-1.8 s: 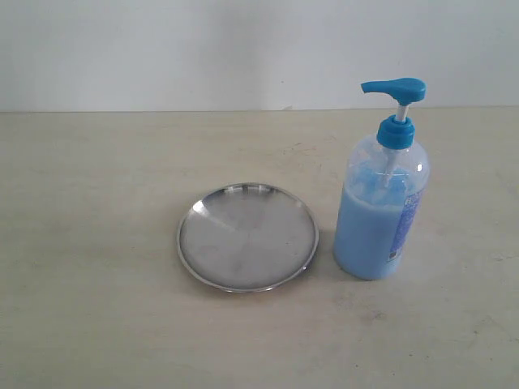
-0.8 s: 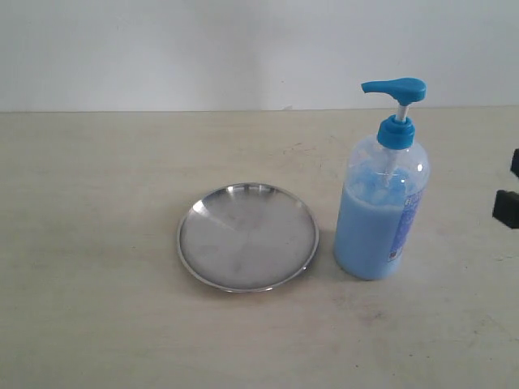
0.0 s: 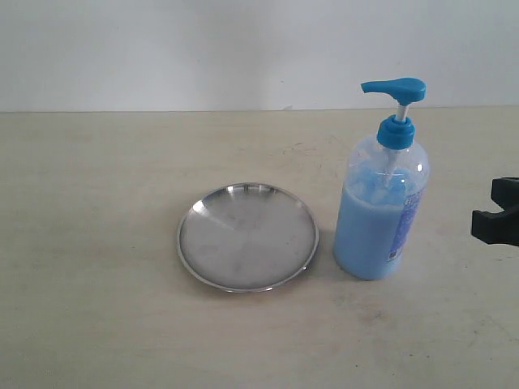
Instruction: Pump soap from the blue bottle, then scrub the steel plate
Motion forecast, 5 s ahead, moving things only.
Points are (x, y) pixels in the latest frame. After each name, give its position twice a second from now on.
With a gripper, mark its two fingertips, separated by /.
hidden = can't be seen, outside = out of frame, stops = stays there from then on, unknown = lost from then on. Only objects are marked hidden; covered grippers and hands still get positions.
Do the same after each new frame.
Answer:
robot's right gripper: (500, 187)/(500, 187) (500, 189)/(500, 189) (486, 210)/outside (462, 252)/outside (444, 260)/(505, 235) (434, 241)/(497, 221) (470, 217)/(472, 217) outside outside outside outside

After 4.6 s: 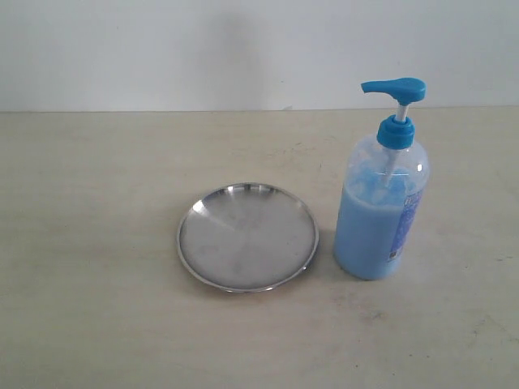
robot's right gripper: outside outside outside outside outside outside (385, 222)/(461, 198) (346, 204)/(416, 173) (329, 210)/(391, 177) (334, 206)/(386, 178) (334, 206)/(386, 179)

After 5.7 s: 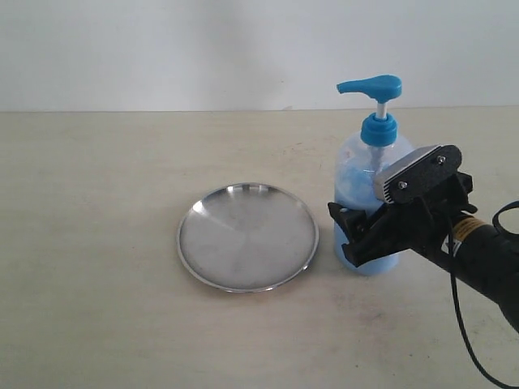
blue soap pump bottle: (372, 191) (368, 177) (365, 177) (365, 177) (365, 177) (365, 177) (365, 178) (366, 178) (368, 178) (371, 177) (374, 176)
robot's left gripper: outside outside (17, 105)/(21, 106) outside outside (379, 55)/(381, 56) (384, 59)/(386, 61) (383, 73)/(385, 74) (385, 84)/(387, 86) outside outside
robot's right gripper: (335, 206)/(386, 174) (332, 193)/(382, 162) (328, 195)/(377, 162) (328, 195)/(377, 162) (329, 196)/(377, 163) (329, 196)/(378, 163) (328, 196)/(377, 163) (328, 196)/(377, 164) (329, 195)/(378, 164) (331, 192)/(382, 164) (333, 188)/(386, 167)

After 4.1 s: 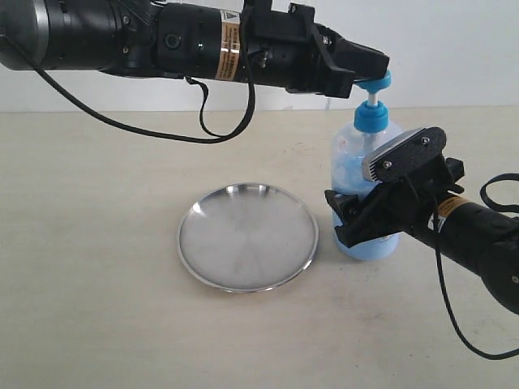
blue soap pump bottle: (368, 178) (372, 177) (374, 176) (374, 176) (374, 176) (374, 177) (377, 176) (384, 170) (385, 174) stops
robot's left gripper: (387, 86)/(389, 88) outside outside outside outside outside outside outside outside stops
robot's right gripper: (329, 195)/(379, 164) (332, 191)/(383, 165) (333, 188)/(386, 167) (333, 188)/(386, 167) (333, 188)/(385, 167) (333, 189)/(386, 167) (337, 181)/(392, 158) (344, 183)/(401, 159) (343, 180)/(400, 154) (334, 180)/(389, 155) (343, 191)/(408, 156)

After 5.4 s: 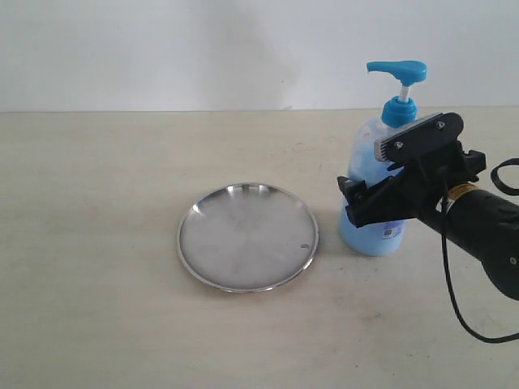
robot's left gripper: outside outside outside outside outside outside outside outside (207, 136)/(209, 137) (247, 230)/(249, 231) (253, 220)/(255, 221)
robot's right gripper: (343, 181)/(411, 150) (358, 156)/(434, 124) (455, 94)/(458, 93) outside outside outside outside (514, 307)/(515, 307) (517, 308)/(517, 308) (517, 308)/(517, 308) outside

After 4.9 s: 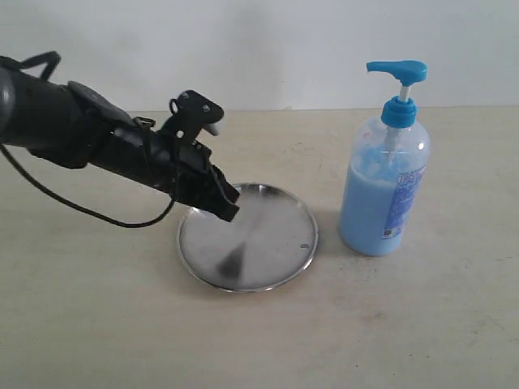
robot's left gripper: (237, 199)/(239, 201) (207, 185)/(208, 187) (245, 220)/(246, 222) (264, 205)/(265, 207) (86, 96)/(89, 99) (6, 183)/(9, 186) outside outside outside outside outside

